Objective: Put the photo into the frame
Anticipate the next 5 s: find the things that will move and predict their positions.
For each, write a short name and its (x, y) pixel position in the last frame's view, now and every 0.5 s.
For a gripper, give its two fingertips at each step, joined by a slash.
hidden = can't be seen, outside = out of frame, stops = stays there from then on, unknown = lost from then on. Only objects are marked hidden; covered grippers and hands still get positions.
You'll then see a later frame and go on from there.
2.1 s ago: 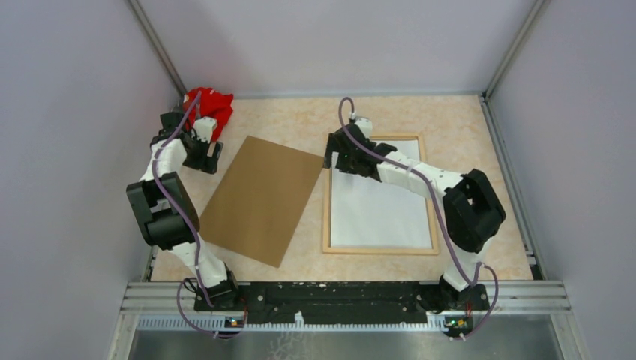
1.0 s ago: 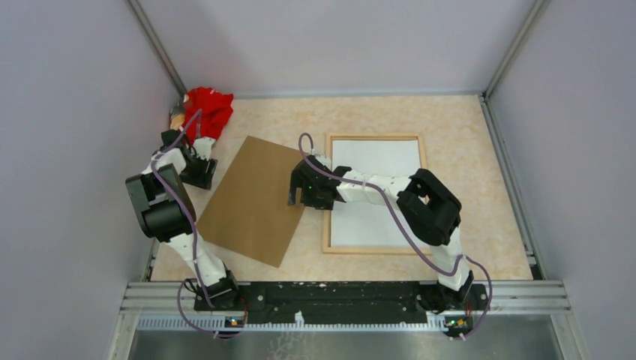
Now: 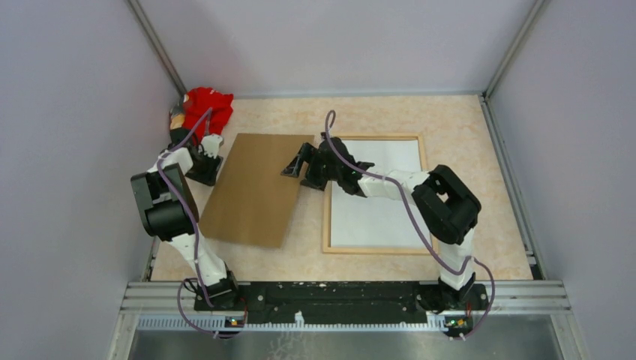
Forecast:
brown backing board: (257, 188) (248, 176) (259, 183) (274, 153) (292, 125) (288, 125) (280, 127) (280, 118) (289, 125) (288, 151) (283, 154)
robot's left gripper: (205, 180)/(217, 185) (217, 180)/(229, 185) (218, 179)/(235, 185) (220, 125)/(237, 147) (238, 163)/(245, 195) (234, 148)/(242, 172) (238, 150)/(238, 150) (233, 132)/(233, 132) (237, 142)/(237, 142) (242, 159)/(242, 159) (243, 163)/(243, 163)
robot's right gripper: (280, 173)/(297, 182) (257, 157)/(264, 164) (279, 171)/(281, 172) (303, 134)/(303, 134) (322, 116)/(322, 116) (321, 118)/(321, 118) (315, 124)/(315, 125) (331, 114)/(347, 118) (352, 150)/(365, 119) (330, 175)/(331, 147) (321, 157)/(321, 156)

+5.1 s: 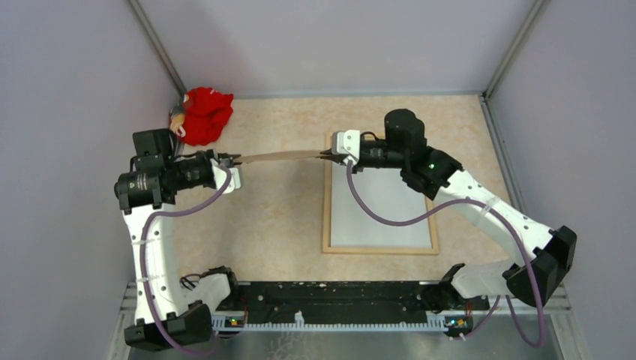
brown backing board: (281, 155) (310, 155) (338, 156) (367, 156) (386, 165) (384, 175) (382, 181) (380, 183) stops
robot's left gripper: (241, 154)/(242, 162) (218, 103)/(240, 136) (206, 86)/(232, 115) (218, 111)/(240, 137) (238, 126)/(255, 150) (242, 135)/(258, 158) stops
robot's right gripper: (319, 155)/(319, 155) (309, 141)/(309, 140) (335, 97)/(335, 97) (394, 116)/(395, 116) (420, 135)/(420, 135) (417, 146)/(417, 146) (415, 151)/(415, 151) (414, 151)/(414, 151) (411, 155)/(411, 155) stops

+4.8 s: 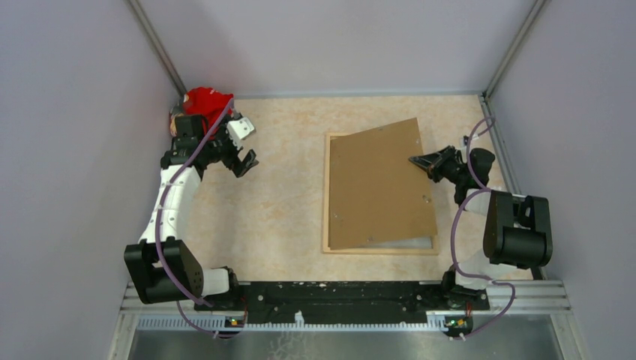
brown backing board: (378, 186) (377, 186) (379, 184) (375, 185) (365, 183) (362, 186) (360, 191) stops
wooden picture frame: (378, 194) (377, 193) (377, 193) (375, 193) (367, 191) (363, 191) stops
robot's left gripper: (243, 138)/(258, 161) (243, 138)/(258, 162) (243, 139)/(259, 163) (245, 142)/(260, 165) (246, 143)/(261, 166) (247, 144)/(261, 167) (247, 144)/(261, 167) (252, 148)/(265, 170) (292, 174)/(298, 189) (303, 190)/(307, 201) (305, 194)/(308, 201)
robot's right gripper: (410, 158)/(410, 158) (409, 160)/(409, 160) (411, 156)/(411, 156) (406, 158)/(406, 158) (397, 158)/(397, 158) (380, 170)/(397, 175) (378, 172)/(405, 171) (370, 161)/(397, 162) (323, 199)/(339, 196) (311, 220)/(324, 215) (306, 222)/(319, 216)

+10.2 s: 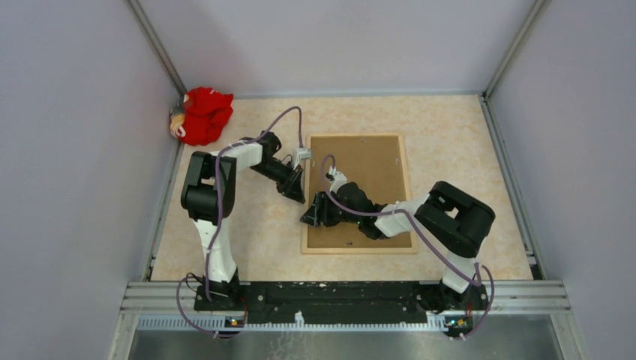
robot's left gripper: (304, 200)/(305, 202) (304, 200)/(305, 202) (304, 200)/(305, 202) (304, 201)/(305, 202) (304, 201)/(305, 202) (304, 201)/(305, 202) (304, 201)/(305, 202) (304, 201)/(304, 201) (303, 201)/(304, 201) (296, 168)/(299, 170) (306, 168)/(308, 169)
robot's right gripper: (301, 219)/(312, 217) (299, 219)/(310, 217) (301, 220)/(312, 218) (298, 219)/(309, 216) (297, 218)/(308, 216) (303, 220)/(314, 217) (301, 217)/(311, 215) (300, 217)/(310, 215) (298, 216)/(309, 214) (315, 172)/(328, 170) (308, 161)/(319, 161)

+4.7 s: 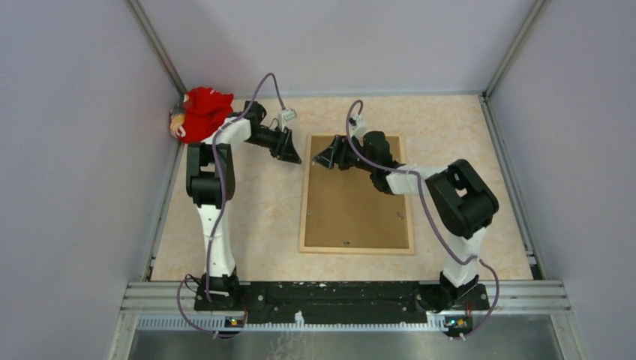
robot's right gripper: (313, 158)/(325, 157) (308, 163)/(318, 163) (306, 162)/(316, 162) stops

